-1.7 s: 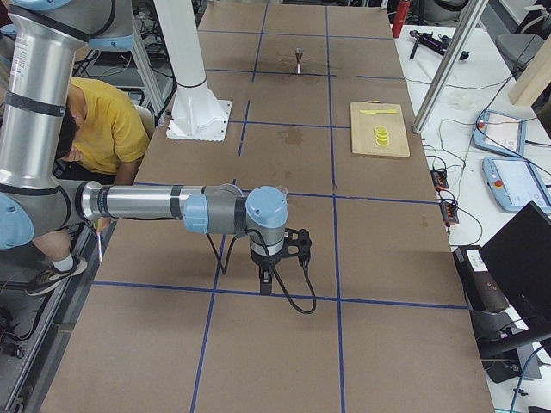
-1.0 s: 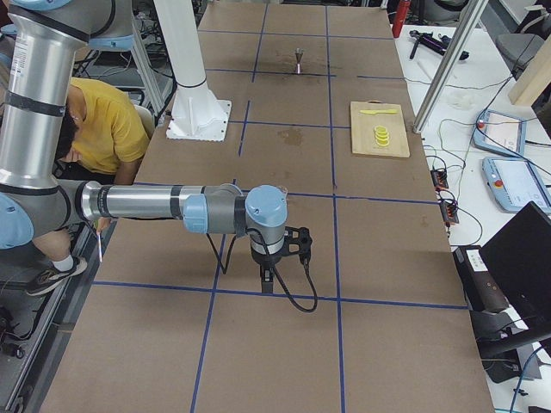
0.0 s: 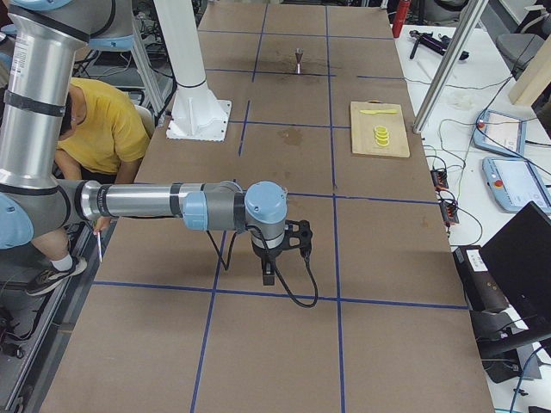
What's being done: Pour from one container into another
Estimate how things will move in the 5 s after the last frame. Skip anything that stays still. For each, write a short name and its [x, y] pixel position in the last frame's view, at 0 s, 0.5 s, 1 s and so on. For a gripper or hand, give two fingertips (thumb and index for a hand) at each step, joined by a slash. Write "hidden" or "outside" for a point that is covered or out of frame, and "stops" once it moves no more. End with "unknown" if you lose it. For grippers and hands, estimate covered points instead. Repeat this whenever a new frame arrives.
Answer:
green-handled reacher stick: [99, 243] [99, 243] [99, 243] [99, 244] [99, 244] [97, 244] [93, 250] [90, 257] [86, 264] [85, 266] [89, 261]
hand on the left: [99, 225]/[96, 232] [99, 226]/[96, 233] [100, 227]/[96, 234] [100, 227]/[96, 234] [100, 227]/[96, 234] [98, 226]/[94, 233] [95, 227]/[91, 233] [93, 229]/[87, 235] [90, 232]/[84, 236] [90, 234]/[84, 240] [93, 234]/[87, 240]
robot's left gripper: outside/[306, 0] outside outside outside outside [318, 7]/[309, 10] [310, 24]/[301, 26] [306, 36]/[298, 40] [300, 43]/[294, 48] [299, 52]/[293, 59] [297, 60]/[292, 67]
robot's right gripper: [270, 247]/[270, 276] [278, 240]/[282, 269] [282, 240]/[288, 269] [291, 234]/[299, 263] [296, 231]/[299, 260] [292, 233]/[295, 263] stops

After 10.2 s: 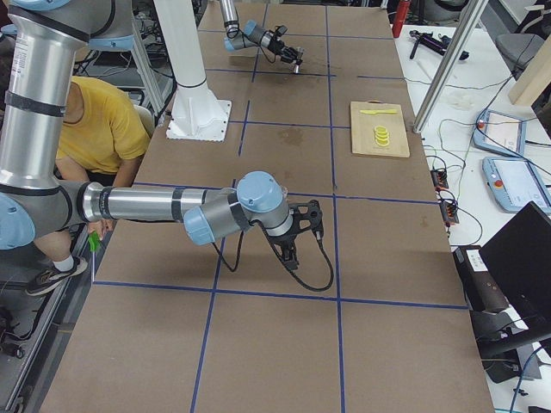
steel jigger: [298, 60] [298, 58] [299, 57] [303, 64] [304, 74] [298, 81] [293, 89] stops
green-handled reacher stick: [94, 255] [94, 253] [93, 253] [87, 258] [82, 263] [80, 268] [78, 273] [78, 274] [80, 274] [83, 274] hidden
hand on the left: [97, 233]/[91, 238] [97, 232]/[91, 237] [96, 232]/[89, 237] [88, 234]/[82, 240] [82, 239]/[75, 246] [79, 245]/[73, 251] [77, 250]/[70, 256] [77, 251]/[71, 257] [80, 249]/[74, 254] [83, 247]/[77, 252] outside
hand on the right: [104, 225]/[108, 231] [103, 226]/[107, 232] [101, 228]/[104, 235] [98, 231]/[101, 239] [99, 230]/[103, 237] [100, 229]/[104, 236] [101, 228]/[105, 235] outside outside outside outside
robot's left gripper: [300, 65]/[299, 67] [303, 60]/[300, 62] [301, 64]/[298, 66] [305, 71]/[302, 72] [303, 84]/[299, 84] [293, 96]/[289, 97] [291, 101]/[287, 102] stops
robot's right gripper: [292, 233]/[295, 263] [292, 233]/[295, 263] [293, 233]/[295, 263] [293, 233]/[295, 263] [294, 232]/[295, 262] [295, 229]/[296, 259] [304, 205]/[304, 233] [304, 173]/[300, 196] [300, 163]/[295, 184] [291, 161]/[287, 180] [287, 170]/[284, 188]

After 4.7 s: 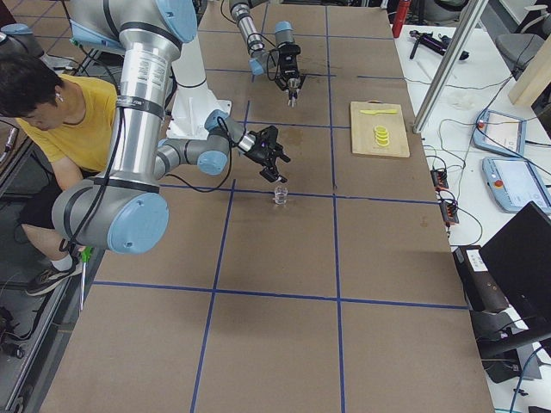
small clear glass cup: [281, 195] [281, 195] [281, 195] [281, 195] [281, 195] [281, 195] [281, 195] [281, 195] [281, 192] [283, 188] [285, 183]
green-handled reacher stick: [84, 274] hidden hidden hidden hidden hidden [104, 240] stops
robot's right gripper: [289, 164]/[286, 182] [287, 171]/[283, 189] [286, 178]/[283, 196] [285, 184]/[282, 201] [283, 187]/[281, 204] [284, 188]/[281, 204] [283, 192]/[281, 207] [284, 195]/[283, 205] [285, 194]/[284, 203] [286, 187]/[285, 196] [288, 183]/[288, 192]

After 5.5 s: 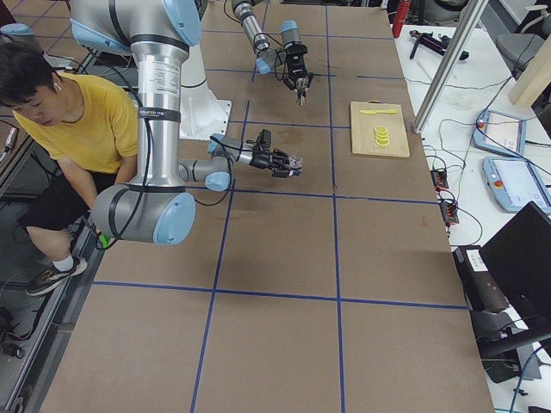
small clear glass cup: [294, 165] [299, 138] [304, 111] [305, 92] [306, 86] [306, 83] [307, 81] [307, 79] stops
robot's right gripper: [298, 166]/[299, 174] [303, 145]/[305, 151] [307, 112]/[310, 116] [308, 97]/[312, 99] [308, 92]/[312, 92] [307, 92]/[311, 91] [308, 88]/[311, 85] [308, 88]/[312, 82] stops

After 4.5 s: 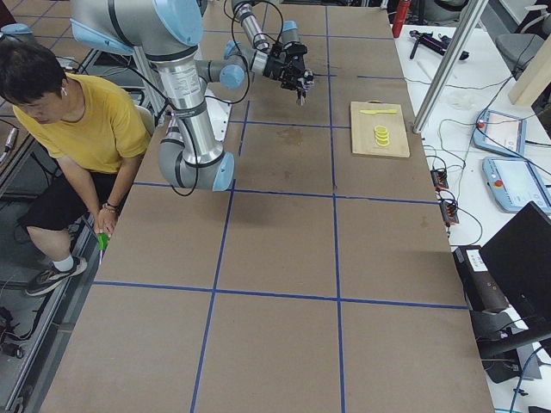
steel jigger: [301, 91] [301, 91] [301, 91] [301, 91] [303, 90] [305, 87] [307, 82] [305, 73] [302, 63] [296, 48] [291, 38]
small clear glass cup: [307, 78] [307, 76] [307, 74] [308, 72] [314, 77] [317, 82] [319, 87] stops
robot's left gripper: [302, 101]/[298, 102] [302, 101]/[298, 102] [302, 101]/[298, 101] [303, 100]/[298, 101] [303, 100]/[299, 101] [305, 99]/[300, 100] [307, 92]/[303, 92] [308, 82]/[303, 83] [300, 70]/[296, 71] [294, 55]/[290, 55] [292, 44]/[289, 45]
robot's right gripper: [309, 88]/[313, 81] [309, 88]/[313, 80] [308, 82]/[312, 75] [309, 79]/[313, 75] [316, 85]/[321, 83] [321, 90]/[325, 88] [321, 95]/[325, 94] stops

